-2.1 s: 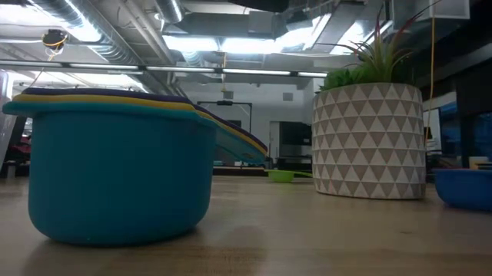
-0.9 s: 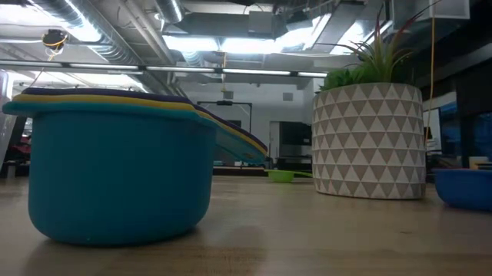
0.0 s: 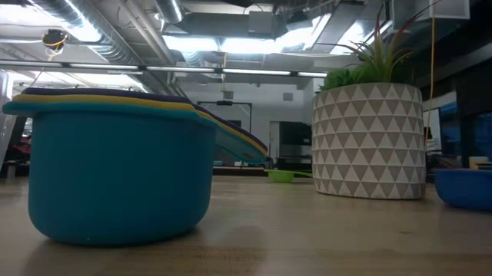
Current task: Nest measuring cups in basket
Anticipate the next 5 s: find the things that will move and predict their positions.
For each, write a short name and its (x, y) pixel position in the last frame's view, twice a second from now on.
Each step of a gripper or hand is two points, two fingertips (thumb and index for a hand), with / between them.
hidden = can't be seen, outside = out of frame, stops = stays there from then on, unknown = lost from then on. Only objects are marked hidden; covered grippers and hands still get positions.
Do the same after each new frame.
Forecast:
orange measuring cup: hidden hidden hidden hidden hidden hidden hidden hidden (175, 0) (148, 15) (139, 42)

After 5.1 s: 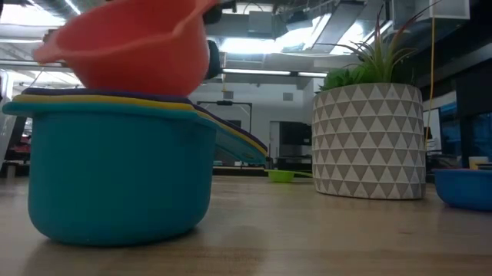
orange measuring cup: (137, 48) (117, 63) (125, 83) (134, 103) (140, 118) (140, 118) (140, 118) (139, 119) (137, 120) (133, 124) (129, 128)
robot's left gripper: outside (226, 15)/(226, 13) (228, 36)/(228, 8) (232, 76)/(235, 34) (240, 87)/(243, 53) (236, 113)/(244, 90) (221, 136)/(230, 122) (202, 149)/(211, 138) (192, 151)/(200, 138) (194, 171)/(203, 159) (198, 169)/(207, 156)
robot's right gripper: outside outside outside outside outside outside outside (463, 93)/(306, 139) (315, 121)/(262, 146) (286, 129)/(248, 146) (296, 123)/(252, 144)

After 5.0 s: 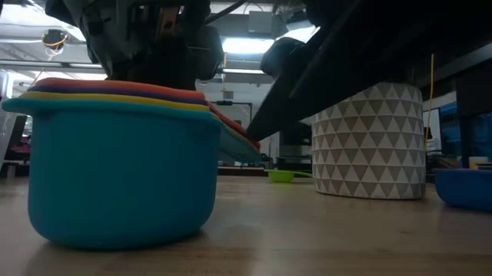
purple measuring cup: (128, 142) (128, 142) (127, 143) (127, 143) (127, 143) (127, 143) (127, 143) (127, 143) (127, 143) (138, 143) (138, 143)
orange measuring cup: (129, 128) (129, 128) (128, 129) (128, 129) (128, 129) (128, 129) (128, 129) (128, 129) (128, 129) (141, 129) (141, 129)
blue measuring cup: (475, 189) (475, 189) (475, 189) (475, 189) (475, 189) (476, 187) (481, 182) (487, 176) (486, 143) (482, 64) (480, 41)
plant in triangle-patterned pot: (369, 127) (369, 127) (369, 127) (369, 127) (369, 127) (369, 127) (369, 127) (369, 127) (369, 127) (365, 126) (358, 125)
robot's left gripper: (198, 169)/(207, 156) (198, 169)/(207, 156) (194, 169)/(202, 155) (194, 168)/(202, 155) (194, 168)/(203, 155) (194, 168)/(203, 155) (194, 168)/(203, 155) (194, 168)/(203, 155) (195, 168)/(204, 154) (234, 127)/(244, 107) (243, 121)/(254, 101)
robot's right gripper: (296, 123)/(252, 144) outside/(358, 58) outside/(468, 11) outside (487, 154)/(459, 162) (481, 173)/(456, 183) (484, 189)/(465, 195) outside/(486, 194) (479, 163)/(479, 163) (465, 100)/(464, 102) (461, 79)/(460, 80)

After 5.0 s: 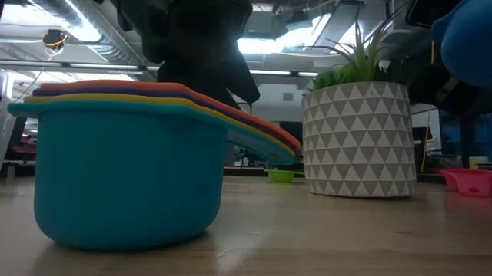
blue measuring cup: (480, 41) (490, 23) hidden hidden (385, 56) (366, 50) (383, 40) (374, 26) (371, 21) stops
robot's left gripper: (243, 121)/(254, 101) (243, 121)/(254, 101) (246, 118)/(257, 98) (297, 18)/outside outside outside outside outside outside outside outside
robot's right gripper: (461, 79)/(460, 80) outside outside (434, 87)/(431, 87) (320, 44)/(318, 44) (315, 39)/(314, 39) (318, 34)/(317, 34) (303, 22)/(302, 22) (308, 36)/(308, 36) (303, 41)/(302, 42) (301, 41)/(300, 42)

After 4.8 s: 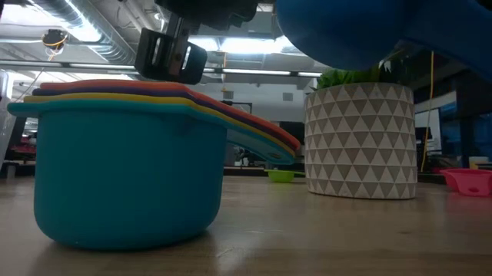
blue measuring cup: (371, 17) (369, 19) (371, 12) hidden hidden (258, 0) (213, 4) (201, 21) (189, 38) (177, 54) (175, 54)
robot's right gripper: (302, 41)/(301, 42) (307, 38)/(306, 39) (316, 27)/(303, 41) outside outside outside outside outside outside outside outside/(342, 21)

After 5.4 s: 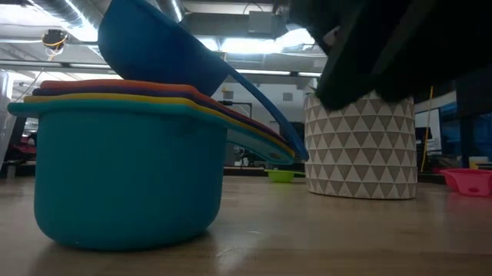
purple measuring cup: (138, 143) (140, 142) (141, 142) (143, 142) (145, 142) (145, 142) (145, 142) (148, 141) stops
orange measuring cup: (141, 129) (142, 128) (143, 128) (145, 127) (147, 127) (147, 127) (147, 127) (151, 126) stops
blue measuring cup: (174, 54) (165, 61) (156, 68) (158, 92) (162, 113) (161, 113) (155, 114) stops
human hand: outside outside outside outside outside (389, 168)/(395, 173) (284, 163)/(287, 169) outside outside outside outside
robot's left gripper: outside outside outside (74, 8)/outside outside (204, 52)/(216, 29) (206, 125)/(219, 113) (204, 129)/(217, 117) (208, 127)/(221, 114) stops
robot's right gripper: (361, 114)/(317, 119) (282, 153)/(264, 151) (269, 148)/(255, 146) (268, 146)/(253, 145) (270, 148)/(255, 147) (276, 152)/(260, 150) (253, 151)/(244, 148) (243, 155)/(237, 153) (358, 19)/(330, 39) outside (486, 67)/(470, 73)

